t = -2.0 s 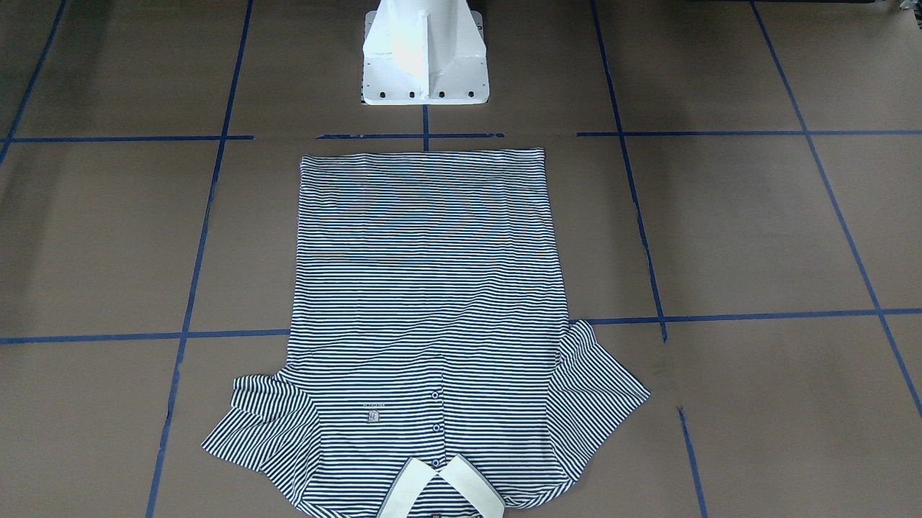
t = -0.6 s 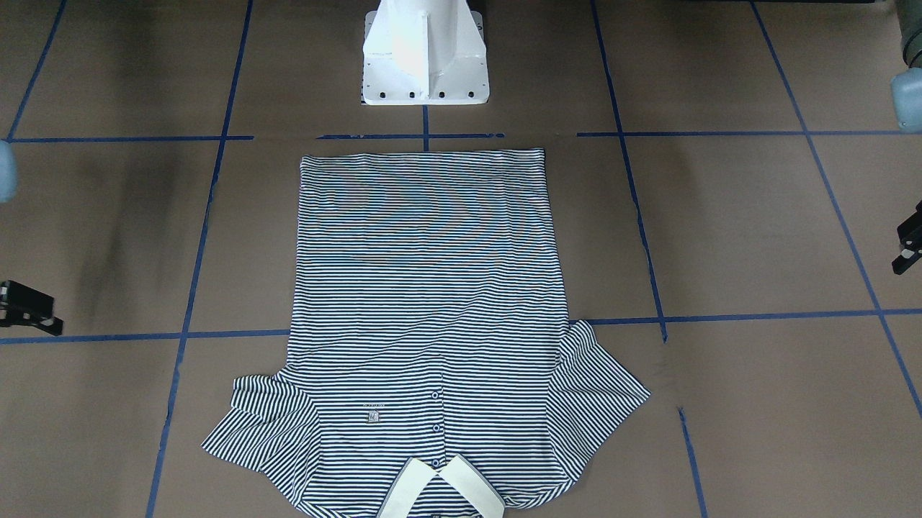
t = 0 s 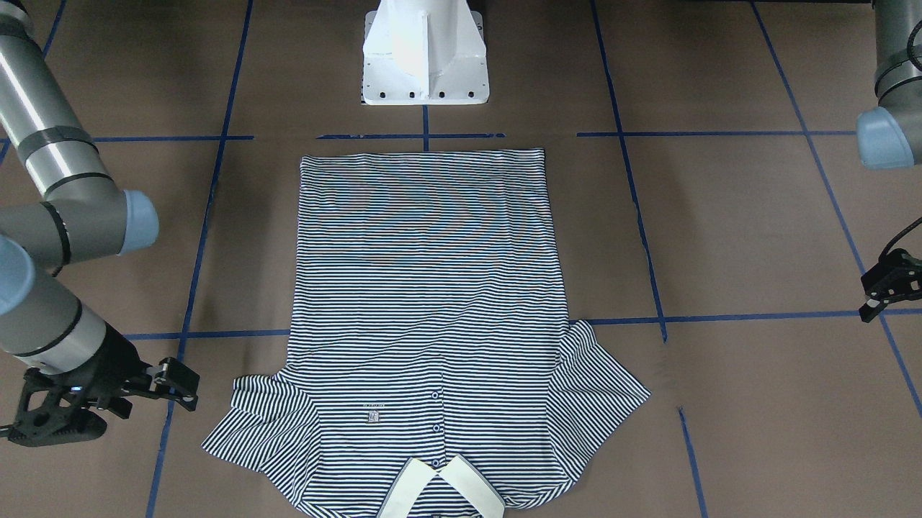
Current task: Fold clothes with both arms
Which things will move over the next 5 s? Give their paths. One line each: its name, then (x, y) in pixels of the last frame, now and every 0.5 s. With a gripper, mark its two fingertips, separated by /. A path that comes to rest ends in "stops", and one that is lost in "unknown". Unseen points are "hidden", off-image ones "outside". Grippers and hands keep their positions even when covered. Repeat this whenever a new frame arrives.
robot's left gripper: outside/(866, 318) outside/(864, 327) outside/(864, 327) outside/(864, 327) outside/(863, 327) outside/(864, 329) outside/(864, 329) outside/(864, 329) outside/(864, 331) (882, 363)/(812, 350) (735, 361)/(680, 364)
robot's right gripper: (191, 404)/(131, 412) (226, 428)/(166, 435) (237, 436)/(181, 444) (234, 437)/(184, 445) (217, 441)/(209, 443) (226, 439)/(225, 440) (283, 414)/(282, 414) (352, 411)/(350, 412) (372, 418)/(346, 425) (403, 391)/(343, 401) (345, 339)/(282, 339)

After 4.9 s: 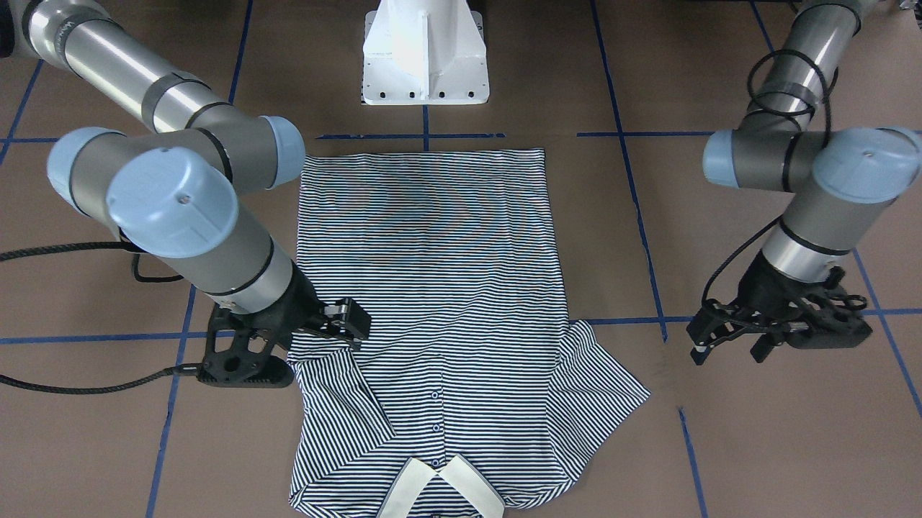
robot's left gripper: (752, 360)/(696, 361) (677, 370)/(624, 375) (667, 382)/(615, 388) (669, 393)/(620, 399) (663, 394)/(617, 400) (647, 400)/(626, 402) (625, 403)/(623, 403) (572, 409)/(570, 409) (496, 389)/(495, 389) (487, 392)/(485, 393) (492, 377)/(449, 388)
robot's right gripper: (357, 344)/(293, 344) (319, 335)/(256, 334) (313, 335)/(250, 335) (312, 336)/(249, 335) (311, 336)/(249, 336) (310, 338)/(247, 337) (308, 339)/(246, 340) (306, 339)/(243, 340) (299, 339)/(237, 340) (296, 340)/(234, 341) (292, 337)/(231, 338)

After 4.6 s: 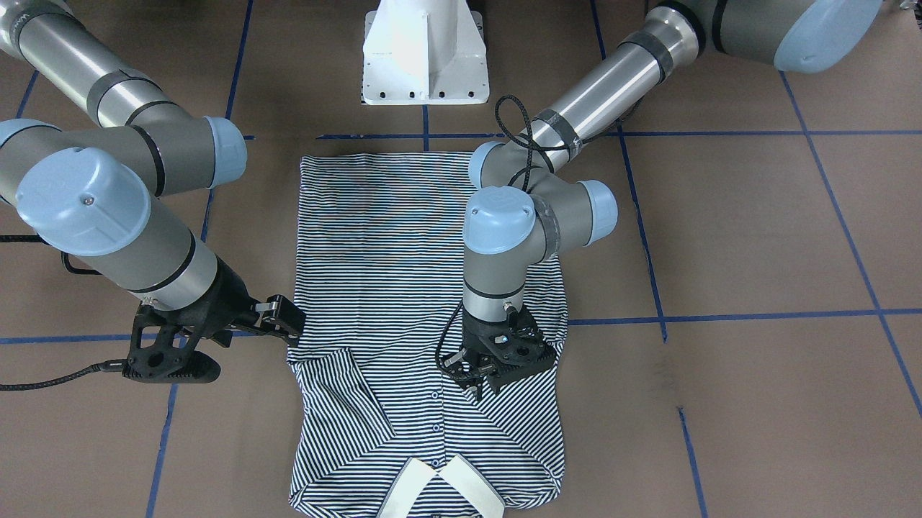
robot's left gripper: (488, 393)/(481, 395) (493, 364)/(442, 376) (539, 298)/(483, 300) (589, 234)/(531, 228) (591, 225)/(533, 219) (592, 225)/(533, 219) (592, 225)/(533, 219) (600, 226)/(543, 222) (622, 186)/(576, 194) (584, 152)/(545, 166) (579, 149)/(541, 164)
robot's right gripper: (295, 340)/(233, 341) (292, 330)/(230, 331) (294, 259)/(240, 258) (328, 185)/(283, 180) (330, 173)/(287, 166) (328, 171)/(292, 165) (313, 169)/(310, 168) (316, 162)/(315, 162) (321, 152)/(321, 152) stops

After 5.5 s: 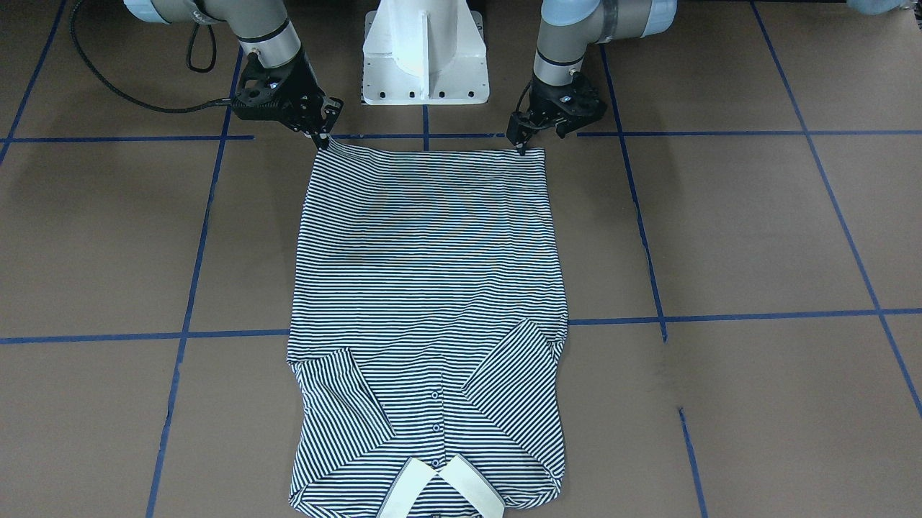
striped polo shirt: (428, 342) (428, 342) (428, 342) (428, 342) (428, 339) (428, 337) (428, 301) (425, 241) (426, 249) (428, 257) (429, 265)
robot's left gripper: (558, 138)/(521, 154) (553, 144)/(516, 160) (553, 149)/(518, 165) (540, 154)/(523, 161) (531, 156)/(526, 158) (526, 145)/(525, 145) (526, 102)/(526, 102) (525, 45)/(524, 45) (526, 34)/(525, 34) (551, 88)/(550, 88) (574, 152)/(573, 153)
robot's right gripper: (325, 147)/(324, 147) (325, 147)/(324, 147) (325, 147)/(324, 147) (324, 148)/(323, 148) (323, 148)/(322, 148) (323, 137)/(322, 137) (314, 105)/(313, 105) (294, 53)/(293, 53) (298, 47)/(297, 47) (313, 138)/(312, 139) (294, 212)/(293, 212)

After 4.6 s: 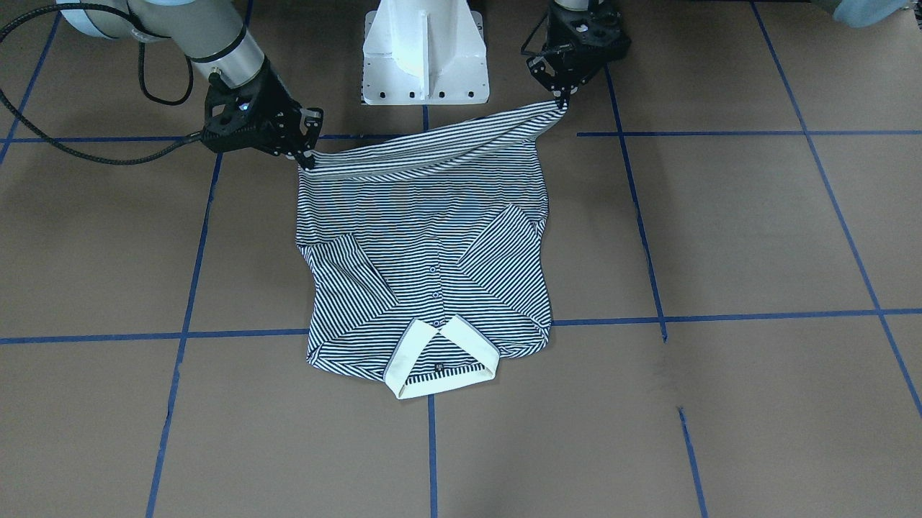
striped polo shirt: (428, 259) (429, 267) (430, 276) (430, 282) stops
robot's left gripper: (561, 106)/(560, 106) (574, 169)/(573, 169) (579, 235)/(578, 235) (591, 281)/(590, 281) (588, 296)/(587, 296) (582, 297)/(580, 297) (587, 294)/(566, 298) (595, 276)/(543, 283) (580, 255)/(527, 259) stops
robot's right gripper: (311, 165)/(310, 165) (290, 226)/(288, 226) (291, 262)/(290, 263) (292, 319)/(291, 319) (289, 341)/(288, 341) (297, 339)/(296, 339) (311, 336)/(281, 339) (309, 305)/(256, 312) (312, 237)/(264, 239) (323, 221)/(277, 222) (315, 221)/(300, 222)

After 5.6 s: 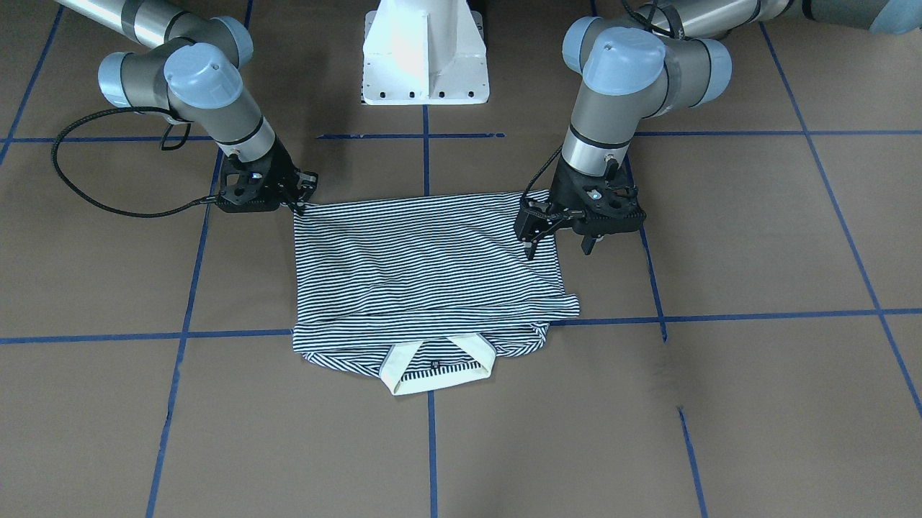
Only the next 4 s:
striped polo shirt: (426, 283) (369, 236) (351, 216) (340, 200) (334, 193) stops
robot's left gripper: (582, 253)/(530, 257) (579, 251)/(526, 254) (573, 245)/(520, 247) (550, 220)/(500, 222) (494, 156)/(453, 167) (485, 153)/(447, 167) (485, 156)/(450, 170) (480, 156)/(452, 167) (463, 160)/(462, 160)
robot's right gripper: (301, 211)/(300, 211) (258, 154)/(257, 154) (259, 92)/(257, 92) (279, 90)/(250, 89) (282, 118)/(238, 118) (281, 123)/(236, 127) stops

